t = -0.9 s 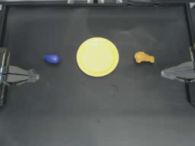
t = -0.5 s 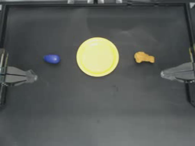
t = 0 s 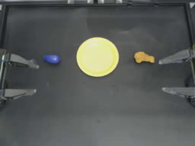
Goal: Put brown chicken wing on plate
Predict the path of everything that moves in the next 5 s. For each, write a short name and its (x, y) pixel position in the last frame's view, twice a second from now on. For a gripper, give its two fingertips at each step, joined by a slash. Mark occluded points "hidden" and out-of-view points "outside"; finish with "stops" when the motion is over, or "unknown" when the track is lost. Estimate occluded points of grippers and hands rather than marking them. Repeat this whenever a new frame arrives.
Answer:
brown chicken wing: (144, 58) (144, 58) (144, 58) (144, 58) (144, 58) (144, 58) (144, 58) (144, 56) (136, 50) (116, 48) (104, 51)
robot's left gripper: (36, 64)/(32, 92) (36, 62)/(34, 89) (40, 62)/(38, 88) (40, 62)/(38, 88) (40, 62)/(39, 88) (40, 62)/(39, 88) (40, 62)/(39, 88) (40, 61)/(39, 87) (40, 61)/(39, 87) (41, 61)/(40, 87) (41, 61)/(40, 86)
robot's right gripper: (161, 86)/(159, 59) (154, 67)/(158, 44) (151, 60)/(157, 38) (147, 58)/(152, 39) (143, 61)/(146, 44) (140, 61)/(144, 44) (138, 61)/(142, 45) (139, 60)/(142, 47) (132, 56)/(135, 42) (112, 52)/(113, 37) (98, 54)/(98, 40)

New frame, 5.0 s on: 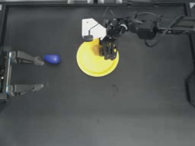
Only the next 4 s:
brown chicken wing: (103, 51) (101, 54) (99, 56) (98, 59) stops
robot's right gripper: (97, 54)/(98, 40) (94, 57)/(95, 44) (92, 59)/(92, 46) (91, 65)/(92, 49) (91, 63)/(91, 47) (92, 57)/(92, 39) (100, 54)/(101, 35) (108, 58)/(111, 37) (116, 66)/(119, 44)

